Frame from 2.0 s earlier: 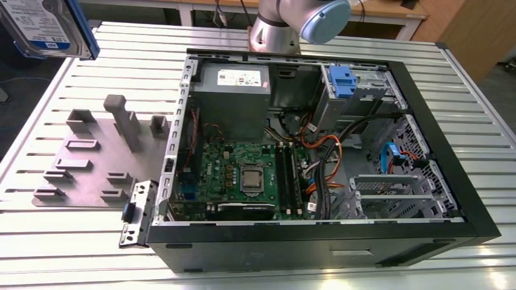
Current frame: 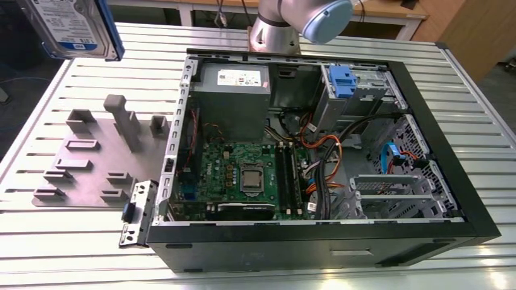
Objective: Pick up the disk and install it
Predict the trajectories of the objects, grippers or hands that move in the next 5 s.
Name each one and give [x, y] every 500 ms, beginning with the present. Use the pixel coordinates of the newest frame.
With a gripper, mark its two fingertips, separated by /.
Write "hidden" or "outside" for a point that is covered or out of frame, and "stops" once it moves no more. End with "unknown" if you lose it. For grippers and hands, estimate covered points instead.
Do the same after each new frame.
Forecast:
hard disk in blue caddy: [68, 15] [75, 15] [82, 16] [89, 16] [90, 16] [90, 16] [97, 16] [104, 16] [113, 16] [120, 17] [124, 17]

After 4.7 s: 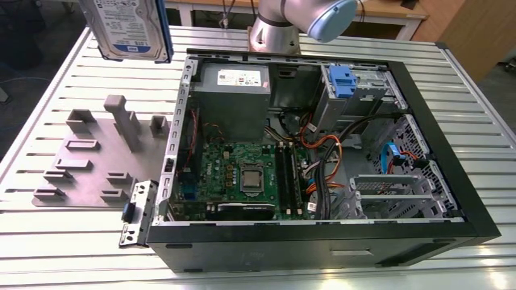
hard disk in blue caddy: [123, 17] [124, 17] [126, 17] [128, 17] [132, 17] [139, 17] [146, 18] [156, 18] [167, 18] [177, 18] [186, 18]

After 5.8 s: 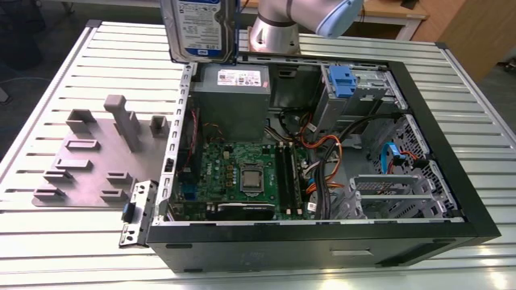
hard disk in blue caddy: [201, 19] [213, 19] [224, 19] [237, 20] [248, 20] [261, 21] [266, 21] [266, 21] [267, 21] [272, 21] [278, 22]

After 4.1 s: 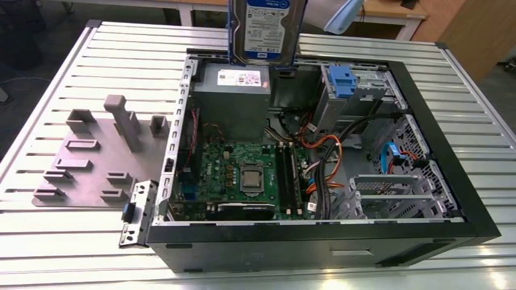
hard disk in blue caddy: [267, 21] [273, 21] [280, 22] [285, 22] [287, 22] [287, 22] [288, 24] [288, 26] [289, 30] [290, 34] [292, 39]
gripper: outside outside outside outside outside outside outside outside/[289, 3] outside/[290, 6] [289, 1]/[291, 11] [290, 6]/[292, 16]

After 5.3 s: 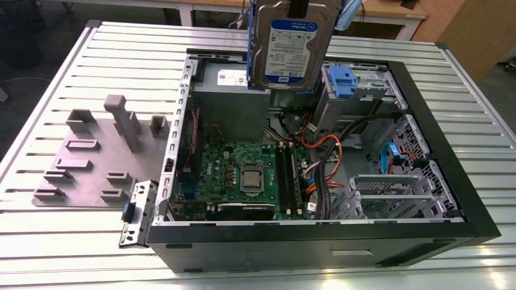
hard disk in blue caddy: [293, 42] [294, 48] [295, 52] [296, 56] [297, 59] [298, 63] [299, 66] [299, 66] [300, 66] [306, 67] [312, 68]
gripper: [291, 9]/[293, 19] [293, 14]/[294, 25] [293, 18]/[295, 29] [294, 21]/[296, 32] [296, 27]/[298, 38] [297, 31]/[299, 43] [297, 31]/[299, 43] [297, 31]/[299, 43] [298, 31]/[301, 43] [305, 31]/[308, 43] [313, 32]/[316, 43]

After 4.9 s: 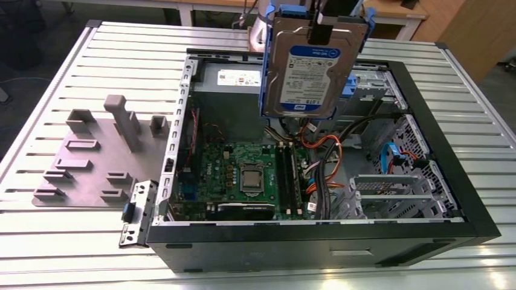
hard disk in blue caddy: [312, 68] [314, 68] [315, 68] [316, 70] [318, 76] [320, 82] [321, 86] [322, 87] [323, 90] [325, 96] [327, 101]
gripper: [312, 32]/[315, 43] [313, 32]/[317, 43] [314, 32]/[317, 43] [314, 34]/[318, 46] [316, 40]/[320, 52] [318, 46]/[322, 59] [319, 49]/[323, 62] [319, 49]/[323, 62] [320, 53]/[324, 66] [322, 60]/[327, 74] [323, 63]/[328, 78]

